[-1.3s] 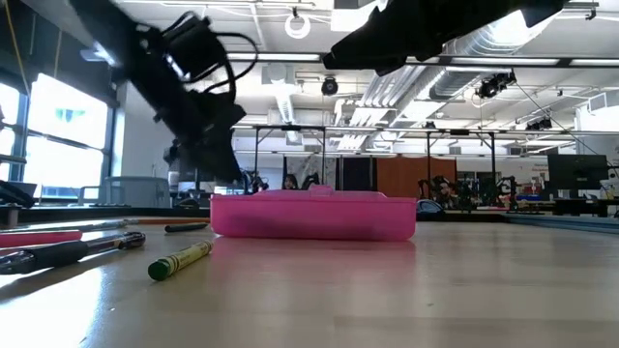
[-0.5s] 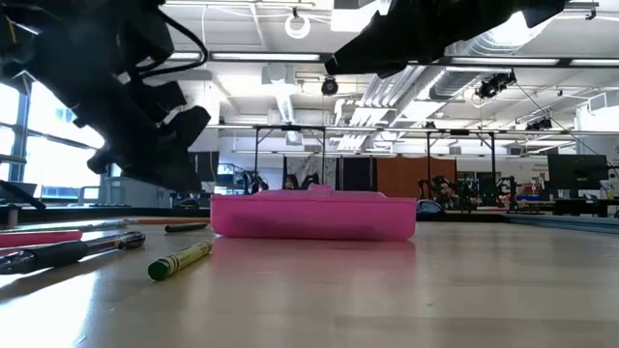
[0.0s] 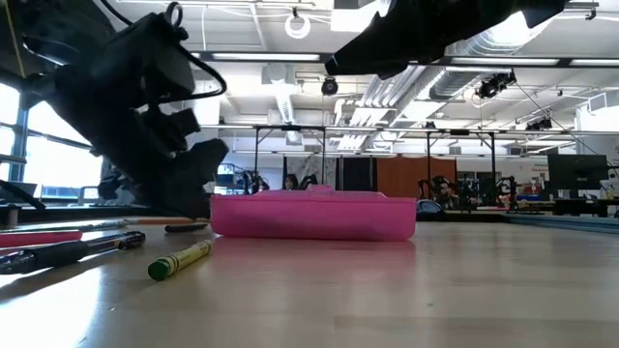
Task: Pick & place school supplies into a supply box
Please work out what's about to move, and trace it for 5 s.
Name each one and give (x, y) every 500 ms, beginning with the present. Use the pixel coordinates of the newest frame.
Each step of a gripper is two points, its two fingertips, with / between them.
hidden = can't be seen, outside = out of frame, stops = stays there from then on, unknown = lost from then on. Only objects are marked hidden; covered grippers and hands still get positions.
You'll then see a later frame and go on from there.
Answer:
pink plastic supply box: (313, 216) (318, 215) (322, 215) (326, 215) (329, 215) stops
grey pen: (62, 229) (56, 229) (51, 229) (44, 230) (35, 232) stops
robot's left gripper: (194, 217)/(208, 216) (189, 228)/(204, 228) (190, 229)/(205, 228) (189, 241)/(206, 239) (196, 239)/(199, 238) (206, 205)/(209, 205) (291, 161)/(294, 161) (298, 209)/(308, 209) (286, 153)/(300, 156) (197, 122)/(206, 131) (212, 167)/(220, 172)
robot's right gripper: (334, 59)/(329, 65) (333, 57)/(328, 64) (333, 58)/(328, 64) (333, 57)/(329, 65) (333, 56)/(329, 65) (337, 64)/(333, 73) (340, 71)/(337, 81) (376, 108)/(374, 115) (380, 108)/(378, 115) (382, 117)/(381, 122) (378, 111)/(377, 117)

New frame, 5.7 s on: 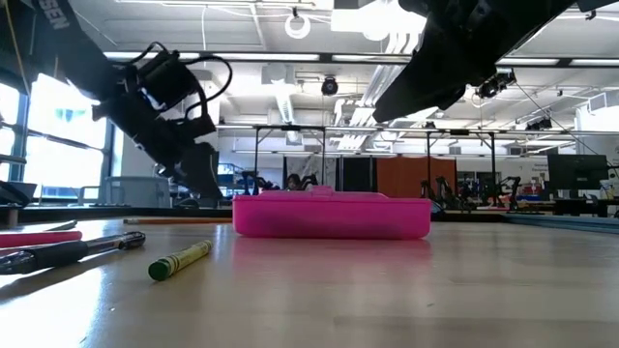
orange pencil: (184, 220) (184, 220) (184, 220) (184, 220) (185, 221) (187, 221) (192, 214) (215, 178) (255, 159) (295, 163) hidden
robot's left gripper: (216, 194)/(222, 195) (216, 202)/(221, 203) (214, 218)/(220, 220) (216, 228)/(223, 230) (214, 231)/(218, 232) (219, 230)/(220, 230) (233, 208)/(234, 208) (257, 155)/(258, 155) (313, 144)/(314, 143) (377, 175)/(378, 175) (371, 201)/(377, 200)
robot's right gripper: (377, 110)/(376, 115) (375, 107)/(374, 113) (375, 107)/(374, 113) (374, 107)/(374, 113) (374, 106)/(374, 112) (374, 106)/(374, 112) (374, 106)/(374, 112) (375, 106)/(374, 112) (382, 104)/(380, 113) (443, 71)/(433, 88) (448, 66)/(438, 82)

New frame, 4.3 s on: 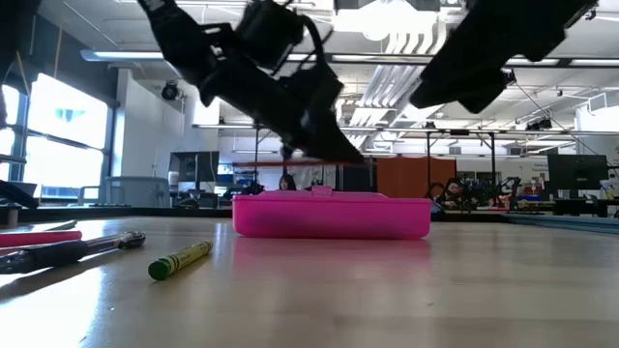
green crayon: (181, 260) (181, 260) (181, 260) (181, 260) (181, 260) (180, 260) (180, 260) (187, 260) (251, 199) hidden hidden
robot's left gripper: (359, 161)/(361, 161) (382, 186)/(386, 185) (375, 188)/(381, 187) (359, 76)/(361, 67) (270, 45)/(268, 32) (219, 42)/(219, 33) (215, 46)/(215, 38) (212, 46)/(212, 37) (213, 46)/(213, 38) (214, 46)/(215, 37) (160, 71)/(162, 65)
robot's right gripper: (421, 84)/(414, 100) (448, 66)/(438, 81) (447, 66)/(437, 82) (441, 59)/(431, 75) (358, 86)/(346, 92) (226, 126)/(221, 128) (148, 189)/(134, 180) (173, 269)/(157, 256) (217, 240)/(216, 240) (308, 164)/(308, 163) (329, 217)/(329, 213)

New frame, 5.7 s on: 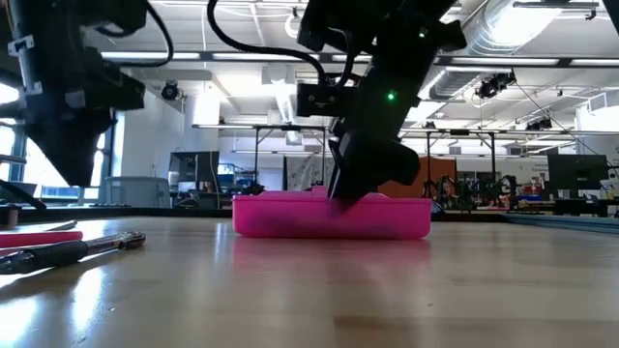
grey pen: (35, 232) (35, 232) (49, 232) (63, 233) (77, 233) (77, 233) (79, 233) (81, 232) (82, 232) (97, 231) (135, 229)
robot's left gripper: (76, 184)/(87, 184) (51, 210)/(67, 211) (64, 224)/(81, 223) (74, 223)/(90, 222) (101, 222)/(113, 220) (135, 212)/(142, 208) (125, 207)/(136, 204) (106, 217)/(120, 216) (119, 225)/(133, 225) (132, 225)/(144, 226) (182, 239)/(187, 238)
robot's right gripper: (330, 217)/(329, 209) (328, 208)/(328, 199) (314, 113)/(317, 112) (325, 46)/(327, 52) outside outside stops

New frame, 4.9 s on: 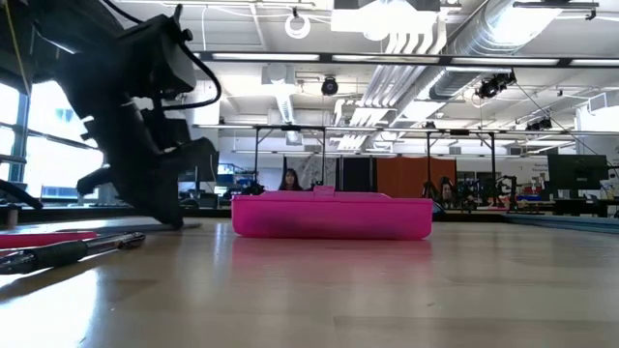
grey pen: (131, 229) (155, 229) (157, 229) (158, 229) (165, 193) (209, 167) (270, 164) (311, 180) hidden hidden hidden
robot's left gripper: (172, 232)/(177, 232) (187, 242)/(200, 241) (184, 243)/(195, 245) (189, 244)/(192, 244) (203, 216)/(205, 216) (269, 137)/(270, 136) (326, 185)/(327, 185) (358, 182)/(364, 181) (356, 163)/(362, 160) (331, 97)/(336, 91) (315, 106)/(319, 101)

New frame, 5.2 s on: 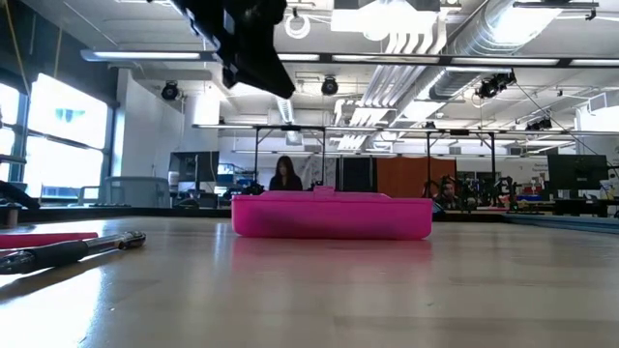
pinkish-red marker: (23, 241) (23, 241) (23, 241) (24, 240) (32, 238) (67, 235) (102, 232) (131, 230) (133, 229) (138, 229) (147, 205)
robot's left gripper: (291, 97)/(294, 92) (172, 89)/(172, 82) (43, 197)/(38, 195) (54, 215)/(50, 213) (57, 247)/(55, 250) (124, 233)/(124, 233) (171, 229)/(173, 230) (181, 231)/(189, 234) (176, 247)/(184, 248) (183, 244)/(186, 245) (218, 158)/(220, 157)

